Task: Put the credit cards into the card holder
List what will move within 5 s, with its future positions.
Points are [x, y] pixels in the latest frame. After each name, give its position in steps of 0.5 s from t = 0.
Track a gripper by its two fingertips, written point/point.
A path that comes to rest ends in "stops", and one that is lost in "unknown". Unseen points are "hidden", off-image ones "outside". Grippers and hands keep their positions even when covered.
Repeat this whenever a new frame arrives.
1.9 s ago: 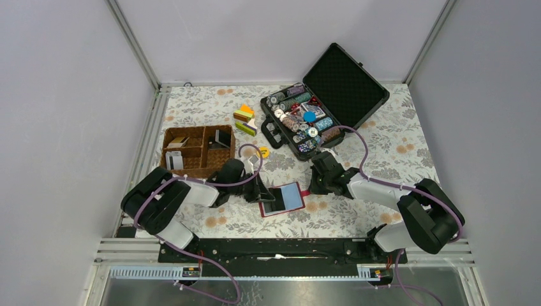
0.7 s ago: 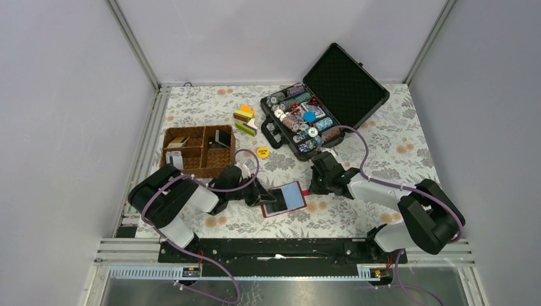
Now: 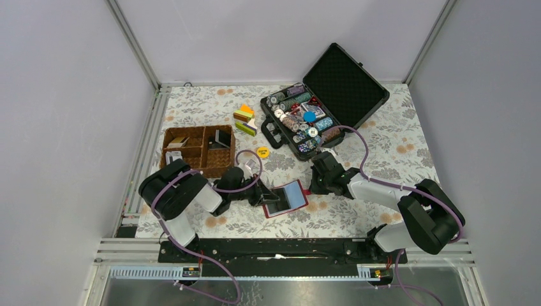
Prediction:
robot's left gripper: [279, 199]/[279, 199] [279, 197]/[283, 195] [269, 194]/[281, 190] [271, 199]/[281, 195] [280, 198]/[289, 195] [285, 197]/[293, 194] [290, 192]/[298, 189] [277, 190]/[291, 186] [256, 203]/[269, 200] [256, 204]/[267, 202] [261, 202]/[267, 201]
robot's right gripper: [311, 189]/[311, 189] [311, 189]/[311, 189] [311, 189]/[311, 189] [311, 189]/[311, 189] [311, 189]/[311, 189] [311, 189]/[311, 189] [311, 189]/[311, 189] [311, 189]/[325, 189] [301, 194]/[305, 193] [299, 199]/[303, 198] [297, 199]/[299, 199]

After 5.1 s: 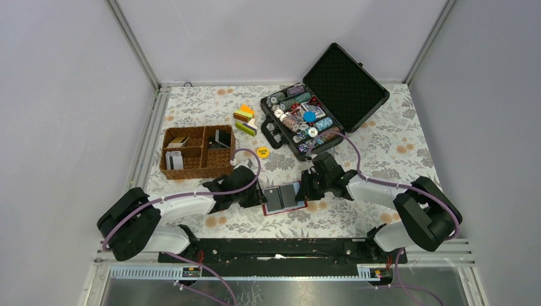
robot's left gripper: [261, 202]/[266, 201] [262, 202]/[267, 201] [262, 200]/[269, 198] [245, 196]/[257, 191] [235, 192]/[252, 185] [218, 145]/[238, 137] [212, 140]/[229, 132] [214, 139]/[229, 133] [220, 137]/[234, 132] [227, 137]/[238, 132] [230, 135]/[240, 131]
robot's right gripper: [296, 199]/[297, 199] [293, 194]/[295, 194] [282, 196]/[283, 196] [276, 198]/[279, 198] [280, 195]/[289, 192] [281, 187]/[294, 183] [285, 185]/[298, 181] [288, 187]/[301, 183] stops

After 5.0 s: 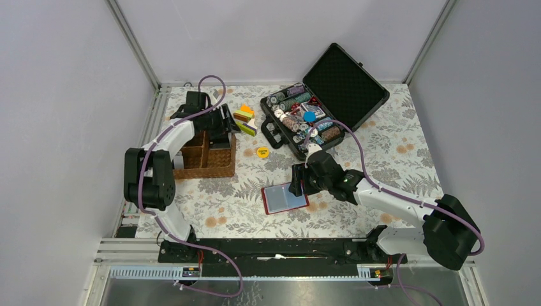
black credit card: [221, 139] [221, 139] [221, 139] [221, 139] [221, 139] [221, 139] [223, 139] hidden hidden [275, 188] [279, 191]
robot's left gripper: [230, 135]/[240, 130] [230, 135]/[234, 134] [227, 133]/[230, 132] [228, 138]/[236, 135] [231, 137]/[238, 134] [231, 135]/[235, 134] [229, 134]/[229, 133] [215, 123]/[216, 123] [212, 125]/[213, 124] [264, 180]/[264, 180] [271, 185]/[271, 185]
robot's right gripper: [290, 189]/[302, 185] [290, 189]/[302, 185] [290, 189]/[303, 186] [290, 189]/[303, 186] [290, 190]/[303, 186] [290, 190]/[302, 187] [290, 191]/[302, 188] [293, 188]/[307, 184] [288, 176]/[306, 170] [281, 182]/[289, 173] [279, 191]/[279, 189]

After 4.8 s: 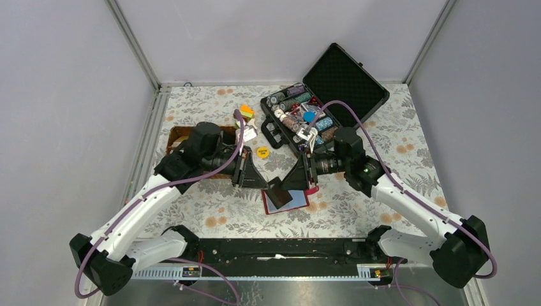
black credit card: [278, 193] [281, 189] [296, 197] [291, 193] [290, 193] [289, 194] [289, 197] stops
robot's left gripper: [269, 186]/[269, 186] [269, 179]/[274, 183] [261, 200]/[274, 197] [262, 201]/[271, 197] [263, 201]/[271, 198] [264, 201]/[270, 198] stops
robot's right gripper: [280, 187]/[282, 182] [279, 186]/[279, 186] [295, 195]/[295, 195] [291, 189]/[291, 189] [290, 190]/[290, 190] [289, 192]/[289, 192] [289, 195]/[289, 195] [290, 196]/[290, 196] [288, 195]/[288, 195] [292, 198]/[292, 198] [286, 197]/[286, 197]

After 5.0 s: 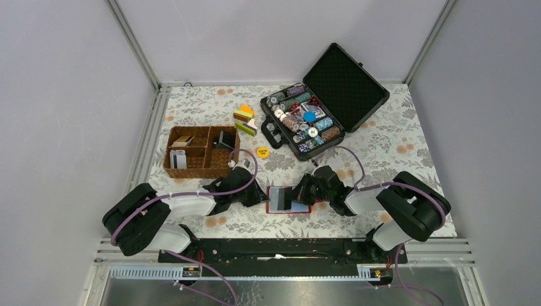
black credit card: [288, 199] [287, 199] [286, 198] [285, 197] [284, 197] [284, 198] [284, 198] [279, 198] stops
robot's left gripper: [267, 199]/[268, 199] [267, 199]/[269, 199] [267, 199]/[272, 197] [273, 198]/[275, 197] [271, 199]/[273, 198] [255, 195]/[263, 192] [243, 189]/[252, 185] [233, 187]/[241, 182] [210, 172]/[225, 162] [180, 165]/[195, 146] [177, 161]/[189, 142]
robot's right gripper: [286, 197]/[286, 197] [282, 195]/[288, 197] [285, 195]/[297, 196] [280, 194]/[289, 194] [274, 195]/[289, 194] [279, 195]/[296, 193] [277, 200]/[293, 198] [272, 203]/[287, 200] [270, 202]/[288, 197] [279, 183]/[299, 180] [283, 186]/[302, 183]

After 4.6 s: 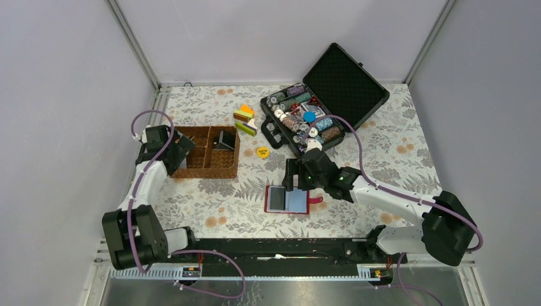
robot's left gripper: [179, 164]/[192, 146] [176, 159]/[188, 140] [174, 160]/[187, 141] [175, 155]/[186, 138] [178, 151]/[186, 139] [172, 152]/[184, 139] [177, 158]/[187, 150] [178, 156]/[184, 152] [176, 157]/[184, 151] [175, 157]/[184, 152] [172, 155]/[179, 150]

